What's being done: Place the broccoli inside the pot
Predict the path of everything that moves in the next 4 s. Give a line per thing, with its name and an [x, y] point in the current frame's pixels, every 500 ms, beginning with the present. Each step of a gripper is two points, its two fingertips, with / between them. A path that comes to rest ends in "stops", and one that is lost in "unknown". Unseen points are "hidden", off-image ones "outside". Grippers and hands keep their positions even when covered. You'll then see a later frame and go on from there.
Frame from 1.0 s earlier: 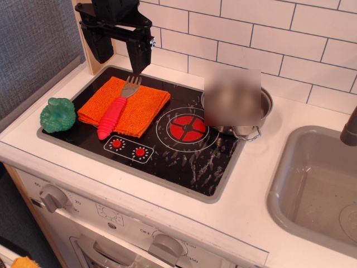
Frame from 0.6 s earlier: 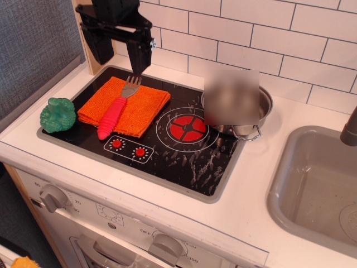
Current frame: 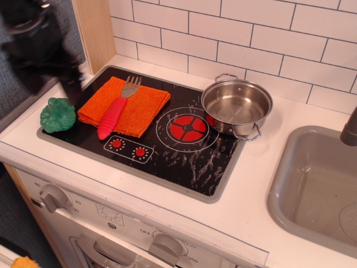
green toy broccoli: [58, 116] [58, 116] [59, 116] [75, 81] [163, 56] [226, 74] [225, 97] [223, 99] [223, 100]
black robot gripper: [34, 93]/[74, 103] [30, 107]/[64, 116] [44, 116]/[60, 121] [58, 82]/[74, 87] [148, 53]/[160, 59] [211, 66]/[225, 75] [214, 78]/[237, 95] [161, 45]/[195, 60] [129, 76]/[162, 90]

